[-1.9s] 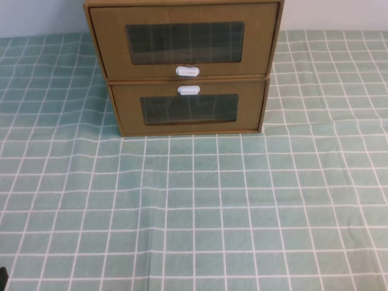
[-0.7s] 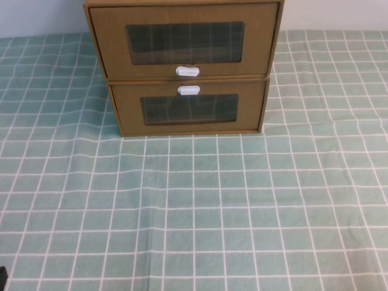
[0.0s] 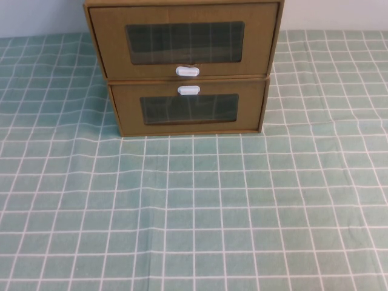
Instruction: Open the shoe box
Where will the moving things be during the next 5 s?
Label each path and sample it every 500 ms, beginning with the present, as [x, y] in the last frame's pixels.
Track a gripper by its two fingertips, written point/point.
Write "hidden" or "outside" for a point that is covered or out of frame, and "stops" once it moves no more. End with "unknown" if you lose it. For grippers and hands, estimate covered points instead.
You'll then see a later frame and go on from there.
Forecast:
brown cardboard shoe box drawer: [185, 42] [185, 42] [185, 42] [185, 48] [185, 48] [185, 47] [185, 46] [185, 46] [185, 48] stops
right gripper: outside outside outside [360, 41]/[361, 50] [294, 81]/[292, 89] [236, 104]/[232, 116] [214, 99]/[210, 117] [198, 93]/[195, 115] [193, 85]/[191, 107] [188, 78]/[187, 98] [189, 73]/[188, 90]

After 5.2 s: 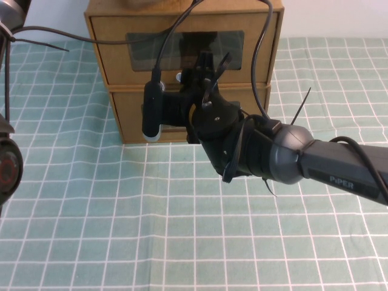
brown cardboard shoe box drawer: [185, 50] [185, 49] [182, 51] [180, 57] [180, 68] [180, 81] [178, 85] stops
right gripper: [189, 72]/[189, 87] [189, 72]/[189, 81] [185, 77]/[185, 85] [183, 92]/[183, 100] [185, 118]/[185, 127] [187, 149]/[186, 158] [187, 146]/[184, 162] [194, 121]/[189, 141] [223, 59]/[222, 70] outside outside

